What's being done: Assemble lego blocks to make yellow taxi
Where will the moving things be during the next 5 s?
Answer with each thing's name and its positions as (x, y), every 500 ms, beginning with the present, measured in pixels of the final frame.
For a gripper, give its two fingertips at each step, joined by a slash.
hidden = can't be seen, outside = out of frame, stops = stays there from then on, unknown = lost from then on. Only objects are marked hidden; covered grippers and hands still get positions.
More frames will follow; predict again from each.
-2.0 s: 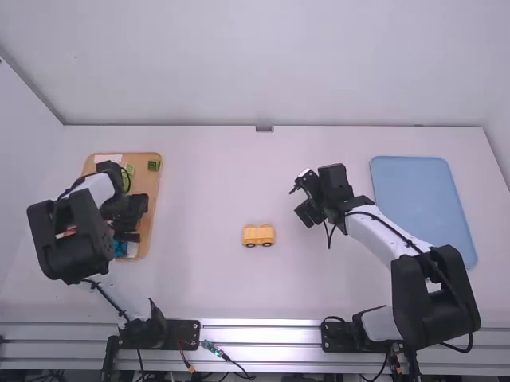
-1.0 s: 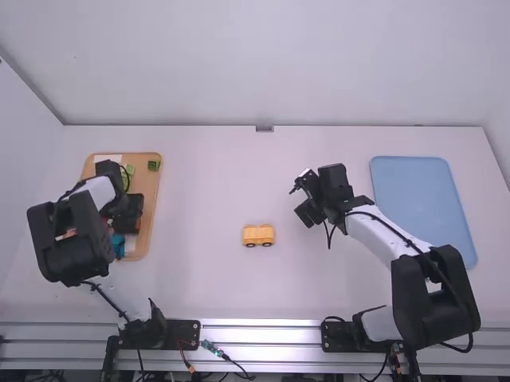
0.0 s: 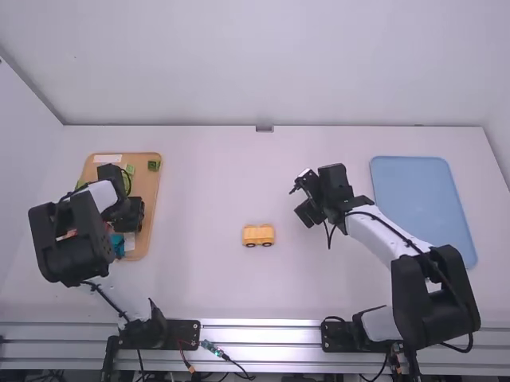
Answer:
yellow taxi roof block: hidden hidden hidden hidden hidden (229, 176) (251, 194) (258, 202) stops
robot's left gripper: (138, 230)/(140, 218) (138, 228)/(139, 220) (140, 225)/(141, 217) (141, 208)/(144, 199) (176, 184)/(182, 178) (236, 181)/(242, 183) (254, 201)/(256, 207) (262, 209)/(262, 216) stops
robot's right gripper: (300, 210)/(323, 189) (300, 210)/(323, 189) (300, 210)/(323, 189) (291, 204)/(314, 183) (267, 191)/(288, 171) (256, 199)/(267, 175) (258, 212)/(258, 188) (259, 208)/(257, 196) stops

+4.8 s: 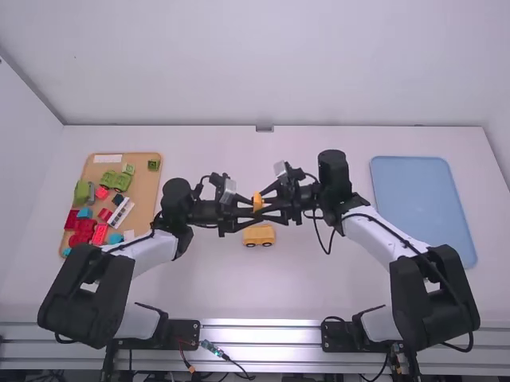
yellow taxi roof block: (257, 202) (257, 202) (257, 200) (279, 216) hidden hidden hidden (299, 240) stops
robot's left gripper: (262, 208)/(262, 216) (262, 208)/(262, 216) (260, 199)/(263, 225) (248, 206)/(259, 227) (233, 190)/(247, 215) (226, 189)/(239, 217) (223, 189)/(236, 216) (222, 180)/(236, 209) (244, 203)/(247, 236) (250, 215)/(253, 247) (251, 216)/(255, 246)
robot's right gripper: (255, 214)/(253, 200) (257, 209)/(256, 201) (256, 202)/(256, 195) (285, 212)/(290, 205) (301, 238)/(305, 230) (298, 240)/(300, 233) (296, 251)/(300, 222) (291, 235)/(301, 204) (290, 245)/(298, 213) (292, 252)/(298, 225) (296, 251)/(301, 230)

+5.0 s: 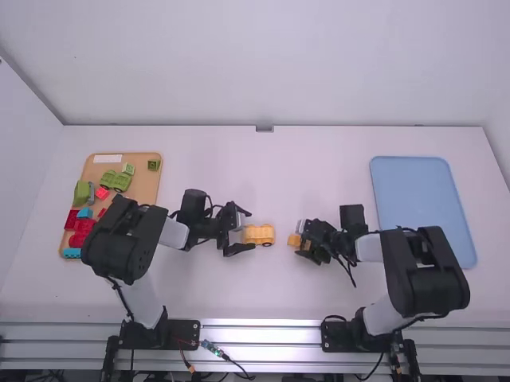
yellow taxi roof block: (300, 242) (297, 239) (296, 241) (294, 243) (294, 242) (293, 241) (291, 237) (282, 231) (275, 231) (271, 232) (270, 230)
robot's left gripper: (251, 216)/(255, 246) (254, 218)/(256, 249) (254, 218)/(256, 248) (254, 218)/(256, 248) (254, 218)/(256, 248) (253, 220)/(255, 251) (256, 220)/(257, 249) (262, 221)/(263, 248) (262, 223)/(263, 246) (261, 221)/(262, 249) (260, 226)/(260, 246)
robot's right gripper: (296, 251)/(301, 230) (298, 242)/(299, 237) (294, 249)/(297, 233) (291, 250)/(294, 234) (291, 248)/(293, 236) (291, 245)/(293, 238) (290, 241)/(292, 233) (279, 235)/(279, 227) (274, 235)/(275, 227) stops

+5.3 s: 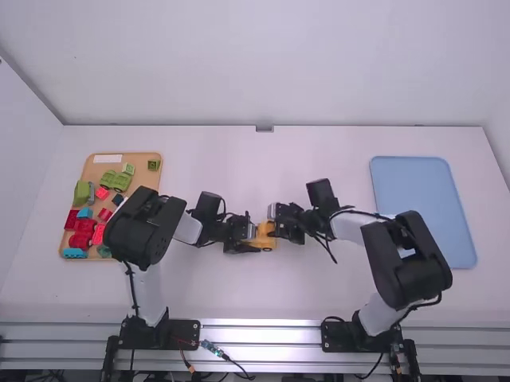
yellow taxi roof block: (269, 228) (267, 232) (261, 232) stops
robot's right gripper: (267, 232)/(268, 224) (266, 237)/(266, 228) (260, 237)/(260, 229) (260, 237)/(260, 229) (257, 236)/(257, 228) stops

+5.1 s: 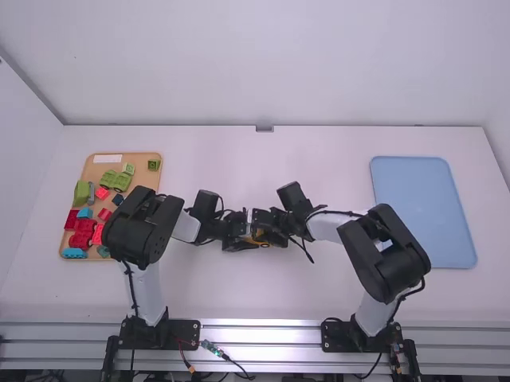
yellow wheeled taxi base: (257, 236) (257, 236) (257, 236) (257, 236) (257, 236) (257, 236) (257, 236) (257, 235) (265, 231) (313, 208) (372, 195)
robot's left gripper: (258, 228)/(258, 245) (258, 228)/(258, 245) (258, 228)/(258, 245) (258, 228)/(258, 245) (258, 220)/(259, 250) (250, 218)/(251, 248) (234, 200)/(236, 234) (205, 189)/(212, 222) (205, 188)/(212, 222) (207, 186)/(217, 219) (220, 191)/(229, 222)
robot's right gripper: (256, 239)/(257, 228) (256, 242)/(257, 225) (262, 237)/(264, 221) (275, 241)/(275, 217) (298, 244)/(299, 211) (284, 245)/(287, 212) (263, 247)/(265, 216) (249, 248)/(251, 221) (248, 242)/(250, 225) (298, 211)/(309, 196) (376, 188)/(395, 181)

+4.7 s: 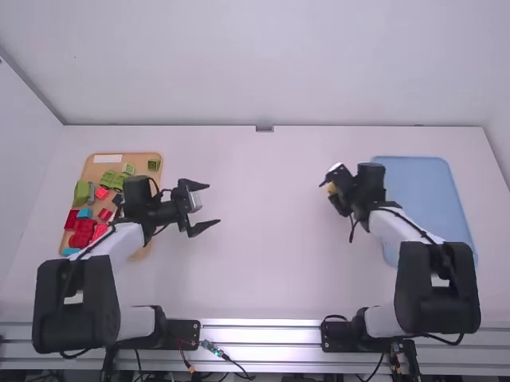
yellow wheeled taxi base: (341, 193) (393, 196) (404, 205) (404, 216) stops
robot's left gripper: (210, 186)/(220, 219) (221, 191)/(229, 222) (220, 191)/(229, 221) (219, 190)/(229, 219) (209, 181)/(228, 199) (195, 188)/(225, 194) (175, 195)/(205, 195) (160, 197)/(181, 198) (168, 226)/(176, 227) (170, 227)/(170, 227) (166, 221)/(166, 221)
robot's right gripper: (333, 195)/(347, 183) (391, 189)/(410, 185) (394, 201)/(412, 201) (389, 204)/(421, 207) (385, 192)/(420, 196) (330, 198)/(363, 191) (321, 200)/(351, 193) (350, 196)/(373, 197) (357, 212)/(367, 213) (358, 232)/(358, 232) (363, 224)/(363, 224)

